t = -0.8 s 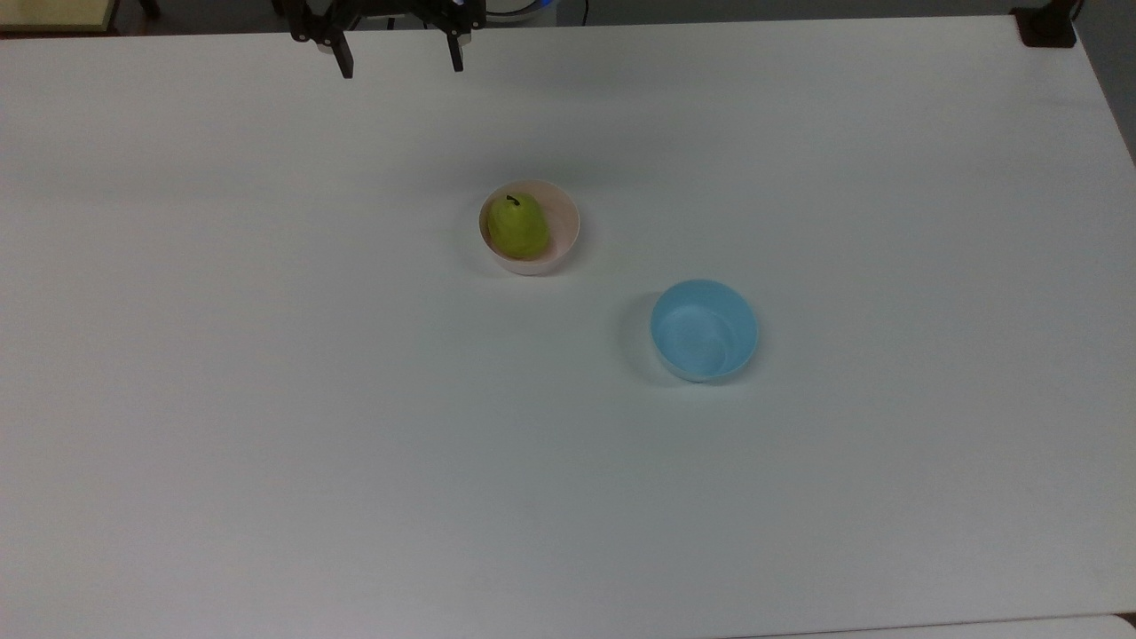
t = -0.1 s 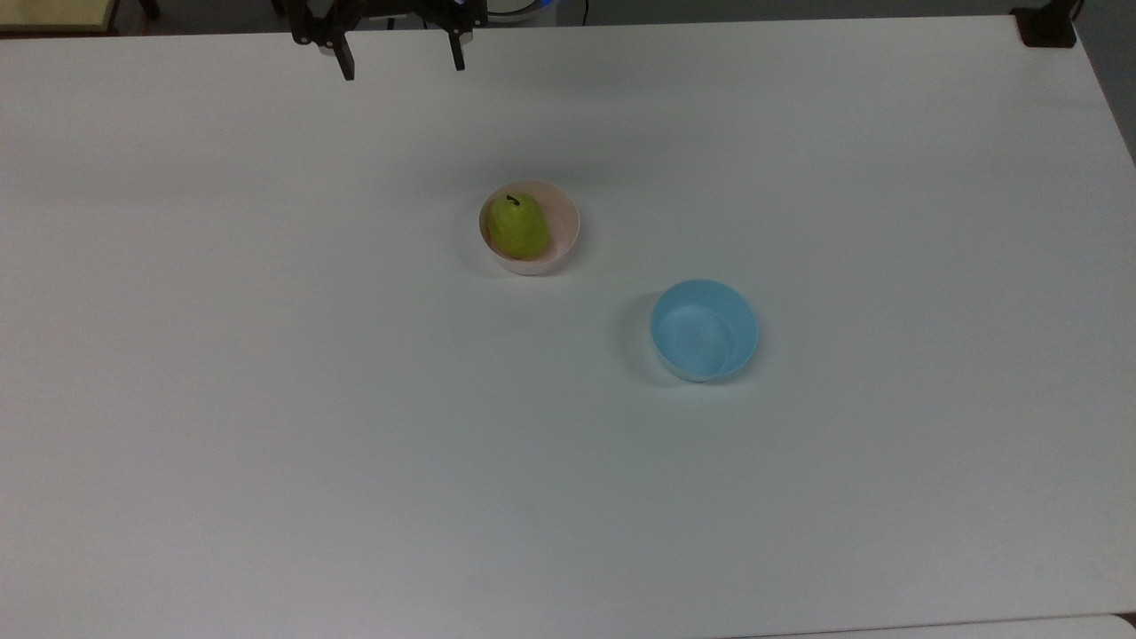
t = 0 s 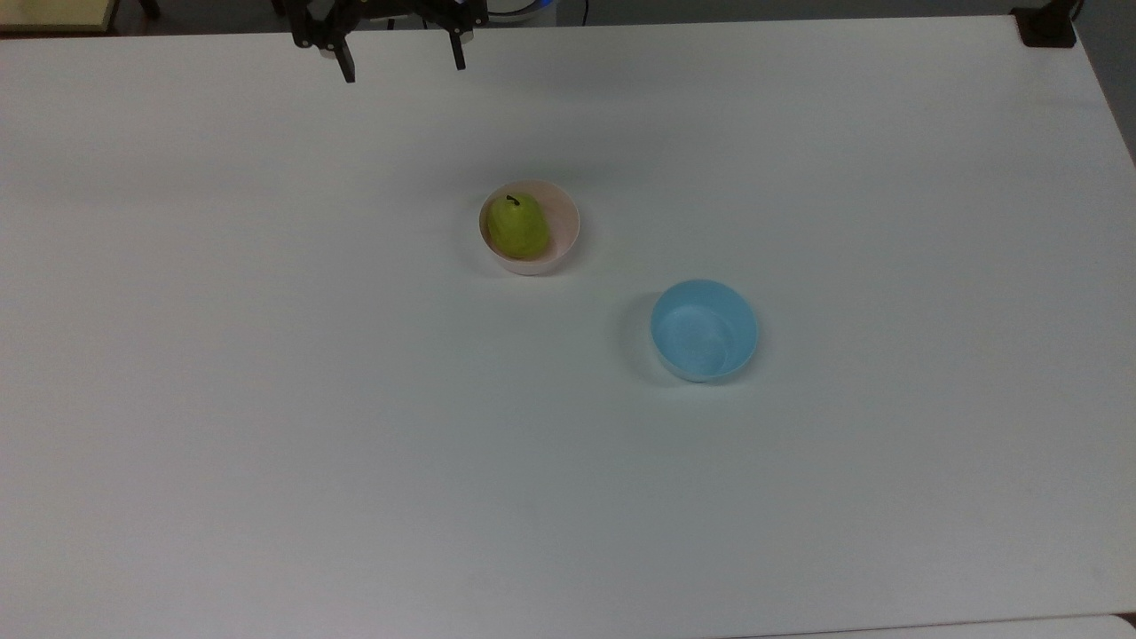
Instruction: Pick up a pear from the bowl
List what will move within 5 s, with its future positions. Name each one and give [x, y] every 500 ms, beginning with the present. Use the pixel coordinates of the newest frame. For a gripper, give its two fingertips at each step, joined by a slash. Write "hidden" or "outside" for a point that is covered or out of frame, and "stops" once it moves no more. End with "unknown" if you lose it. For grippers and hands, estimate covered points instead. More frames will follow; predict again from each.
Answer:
green pear: [517, 225] [517, 225] [517, 225] [517, 225] [519, 227] [517, 207] [495, 138] [416, 97] [305, 159] [248, 243] [234, 299]
black robot gripper: [350, 82]/[461, 69] [407, 128]/[500, 90] [471, 196]/[550, 163] [481, 225]/[554, 190] [495, 230]/[548, 206] [495, 213]/[543, 193] [468, 147]/[525, 130] [383, 107]/[449, 93] [268, 166]/[335, 157] [212, 248]/[274, 243] [200, 302]/[256, 300]

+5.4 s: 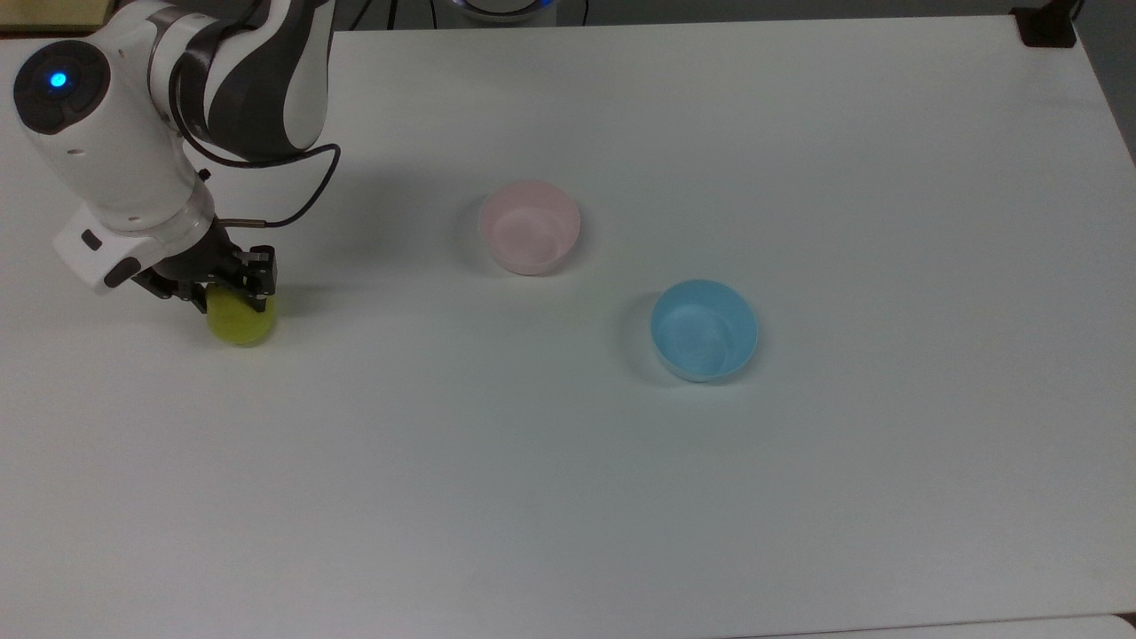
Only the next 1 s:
black robot gripper: [206, 311]/[261, 309] [165, 281]/[257, 279] [232, 149]/[343, 152]

